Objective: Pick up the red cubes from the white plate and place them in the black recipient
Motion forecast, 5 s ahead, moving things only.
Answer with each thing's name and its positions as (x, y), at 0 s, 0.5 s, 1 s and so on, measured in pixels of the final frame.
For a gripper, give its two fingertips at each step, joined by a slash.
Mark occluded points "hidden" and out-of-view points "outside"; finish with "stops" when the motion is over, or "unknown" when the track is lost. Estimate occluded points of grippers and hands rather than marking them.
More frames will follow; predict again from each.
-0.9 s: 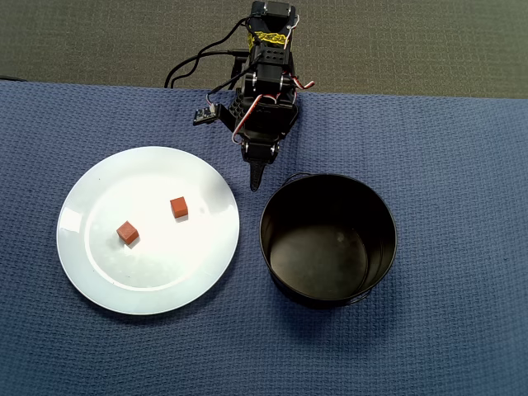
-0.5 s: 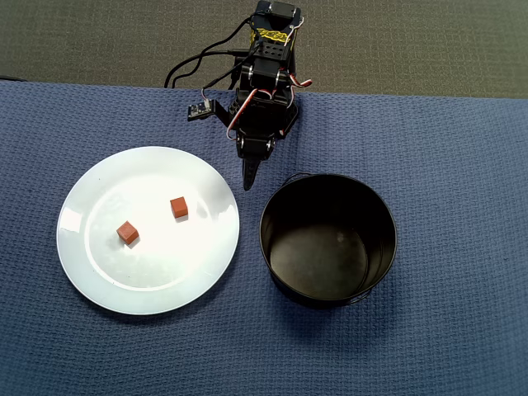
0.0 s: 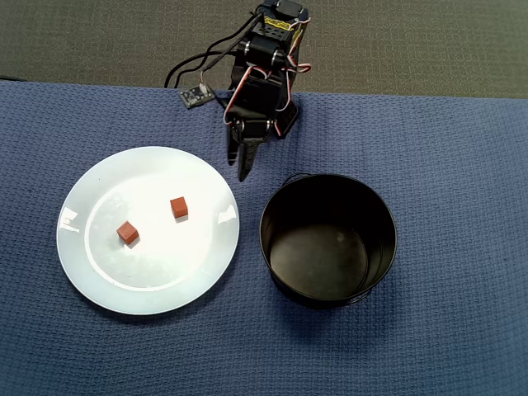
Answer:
red cube: (179, 207) (179, 207) (179, 207) (179, 207) (191, 206) (212, 203) (232, 201) (277, 213) (338, 234) (350, 238) (350, 238)
gripper: (231, 169)/(236, 176) (200, 187)/(207, 202) (182, 192)/(185, 206) (174, 199)/(177, 211) (173, 202)/(174, 208) (173, 202)/(173, 204) (191, 192)/(191, 194) (300, 206)/(311, 219) (168, 207)/(167, 221) (153, 218)/(159, 231) (141, 216)/(152, 226)

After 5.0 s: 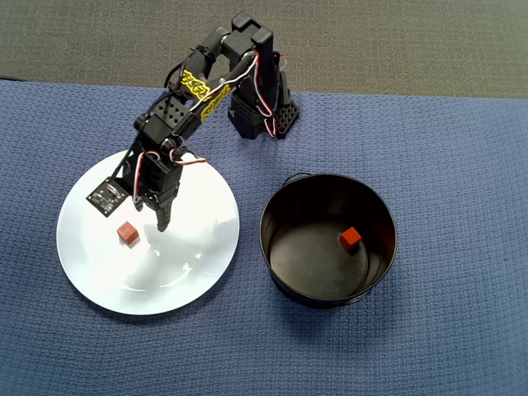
red cube: (127, 233) (127, 233) (125, 234) (122, 235) (120, 233) (119, 233) (121, 227) (219, 201) (302, 259) (319, 280) (321, 287)
gripper: (141, 216)/(152, 226) (128, 214)/(139, 224) (117, 221)/(128, 232) (113, 229)/(124, 240) (107, 231)/(115, 239) (113, 232)/(118, 236) (116, 230)/(118, 232) (204, 200)/(205, 202) (305, 206)/(312, 217) (255, 172)/(254, 176) (239, 178)/(239, 178)

